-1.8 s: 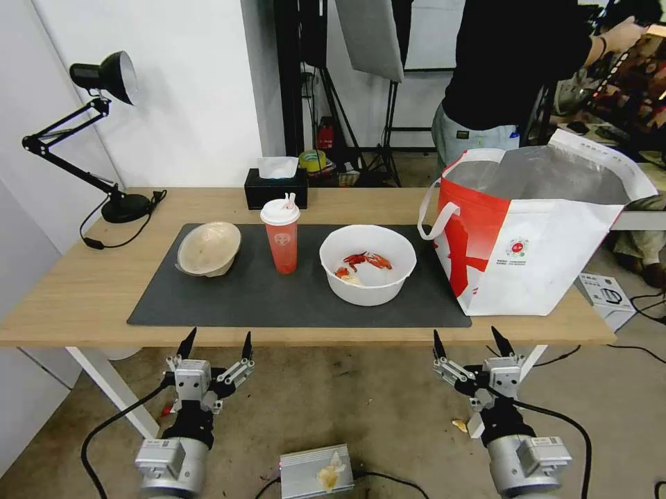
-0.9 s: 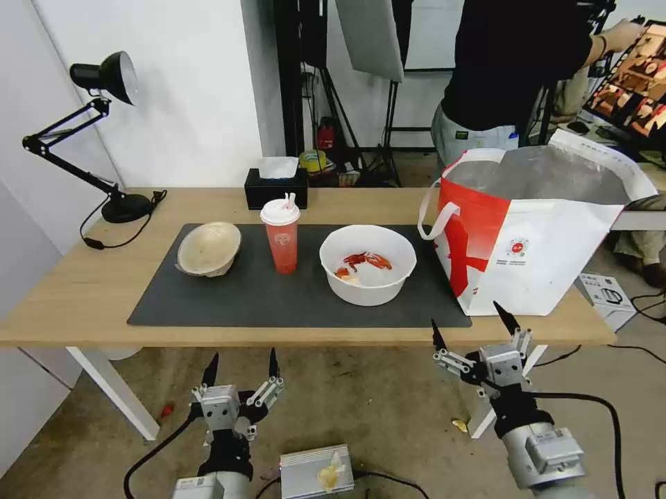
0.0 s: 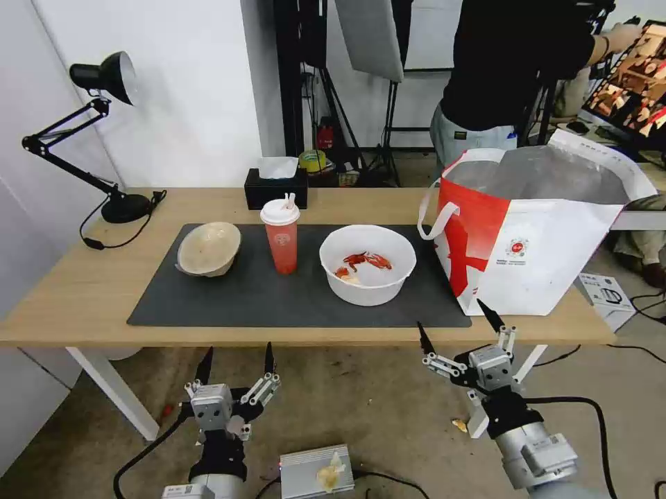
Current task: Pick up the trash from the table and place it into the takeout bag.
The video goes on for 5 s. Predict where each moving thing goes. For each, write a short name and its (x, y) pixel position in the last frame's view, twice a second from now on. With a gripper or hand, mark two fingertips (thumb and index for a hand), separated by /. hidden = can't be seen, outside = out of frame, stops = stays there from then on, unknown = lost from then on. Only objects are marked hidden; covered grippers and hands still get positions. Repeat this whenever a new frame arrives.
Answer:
person's right hand: (624, 23)/(642, 29) (631, 17)/(648, 22) (642, 14)/(656, 19) (654, 12)/(663, 15) outside outside outside outside outside outside outside
robot's right gripper: (482, 302)/(422, 323) (456, 277)/(403, 311) (437, 248)/(393, 291) (415, 243)/(379, 289) (398, 241)/(373, 290) (382, 247)/(364, 294) (372, 252)/(360, 298) (370, 247)/(359, 290) (364, 253)/(357, 295) (363, 259)/(362, 299) (362, 258)/(362, 297)

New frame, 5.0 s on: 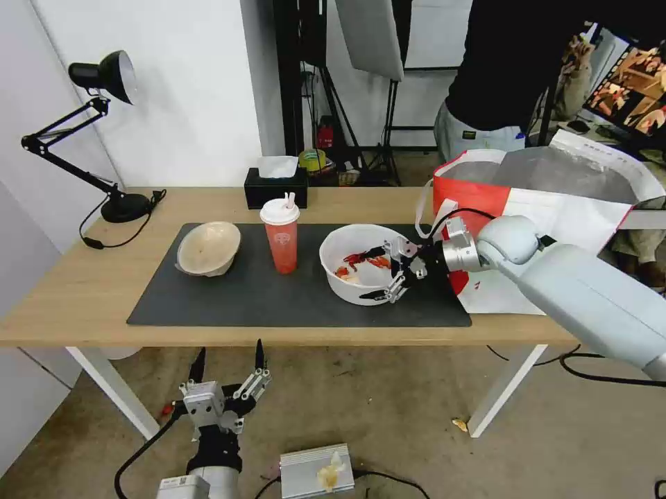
white plastic bowl with food scraps: (367, 264) (367, 264) (367, 264) (368, 264) (374, 259) (376, 257) (372, 254) (370, 252) (368, 247) (370, 233) (383, 206)
robot's right gripper: (362, 258)/(362, 297) (364, 263)/(365, 300) (366, 267)/(368, 304) (368, 271)/(370, 305) (368, 283)/(369, 296) (366, 288)/(366, 288) (363, 276)/(363, 276) (363, 277)/(363, 278) (362, 273)/(362, 273) (367, 264)/(367, 264) (377, 239)/(377, 240)

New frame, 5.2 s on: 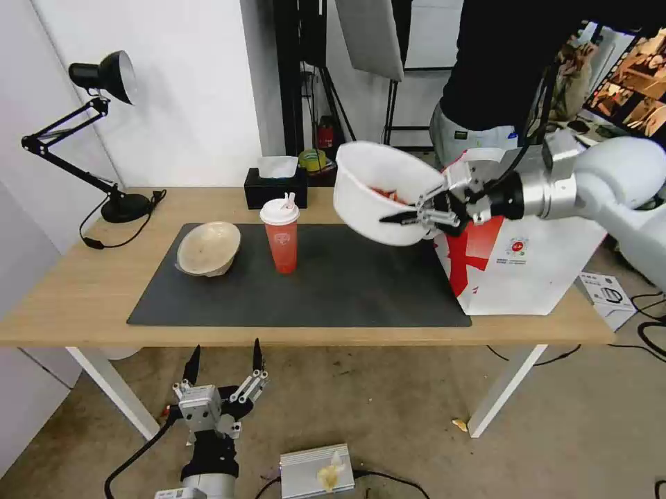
white plastic bowl with food scraps: (389, 193) (413, 151) (434, 112) (458, 126) (481, 139) (496, 148) (498, 150) (496, 147) (475, 192) hidden hidden
robot's right gripper: (382, 222)/(382, 222) (406, 177)/(406, 178) (425, 136)/(425, 136) (447, 128)/(447, 128) (475, 152)/(475, 153) (483, 166)/(483, 166) (485, 165)/(485, 166) (484, 157)/(484, 158) (494, 151)/(484, 169) (503, 144)/(483, 183) (511, 135)/(489, 175)

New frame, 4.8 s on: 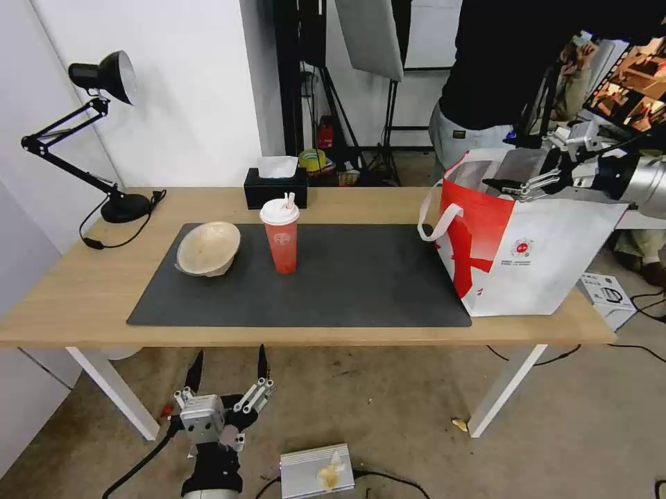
person's right hand: outside outside outside outside (635, 2)/(653, 3) (628, 11)/(645, 19) (621, 20)/(636, 26) (619, 23)/(633, 29) outside outside outside
robot's left gripper: (200, 357)/(263, 349) (198, 356)/(261, 347) (195, 350)/(258, 341) stops
robot's right gripper: (505, 142)/(485, 181) (525, 111)/(491, 152) (509, 99)/(456, 139) (501, 149)/(436, 182) (519, 224)/(446, 242) (542, 272)/(467, 277) (517, 306)/(447, 311) (511, 319)/(443, 322) (503, 325)/(436, 328) (481, 318)/(415, 329) (418, 307)/(357, 346)

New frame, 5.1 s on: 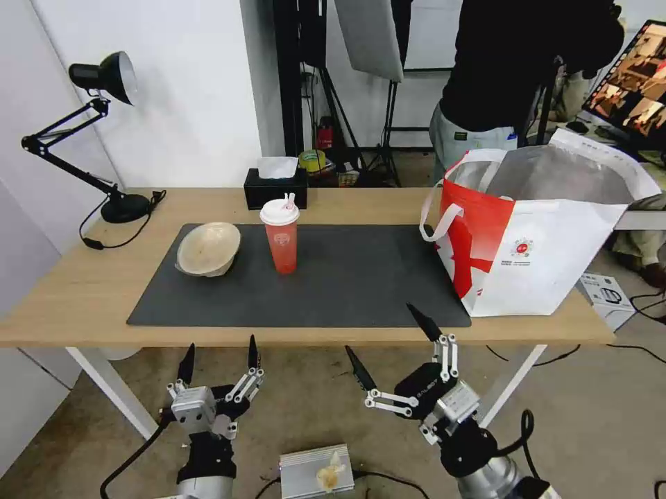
robot's left gripper: (191, 349)/(253, 339) (194, 348)/(259, 340) (194, 350)/(258, 342) (192, 353)/(258, 345) (190, 354)/(256, 346) (190, 356)/(256, 348) (193, 357)/(257, 349) (196, 357)/(259, 349) stops
robot's right gripper: (409, 305)/(350, 346) (393, 273)/(338, 318) (378, 269)/(327, 308) (376, 273)/(327, 305) (366, 263)/(320, 288) (347, 253)/(305, 272) (334, 245)/(294, 262) (323, 229)/(284, 245) (307, 223)/(268, 237) (299, 224)/(261, 237) (294, 226)/(260, 237)

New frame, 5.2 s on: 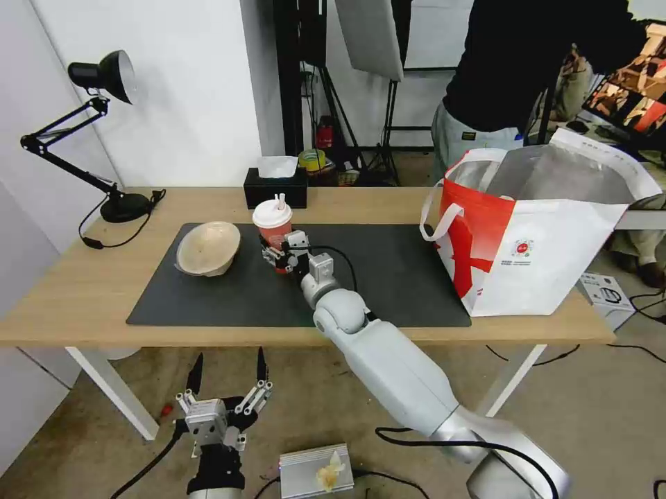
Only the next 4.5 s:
red drink cup with white lid: (276, 235) (289, 223) (310, 206) (353, 183) (411, 161) (463, 136) (518, 106) (545, 116) (543, 126) (540, 124)
robot's left gripper: (200, 359)/(261, 351) (201, 357)/(262, 349) (198, 353)/(260, 345) (202, 351)/(263, 343) (205, 351)/(267, 345) (205, 350)/(266, 343) (207, 352)/(269, 345) (205, 352)/(268, 346) (206, 350)/(269, 344) (210, 349)/(272, 344)
robot's right gripper: (287, 228)/(261, 237) (283, 227)/(276, 229) (305, 207)/(305, 207) (344, 179)/(344, 179) (420, 162)/(420, 162) (451, 137)/(451, 137) (517, 95)/(517, 96) (545, 110)/(545, 110) (532, 129)/(532, 129) (536, 121)/(536, 121)

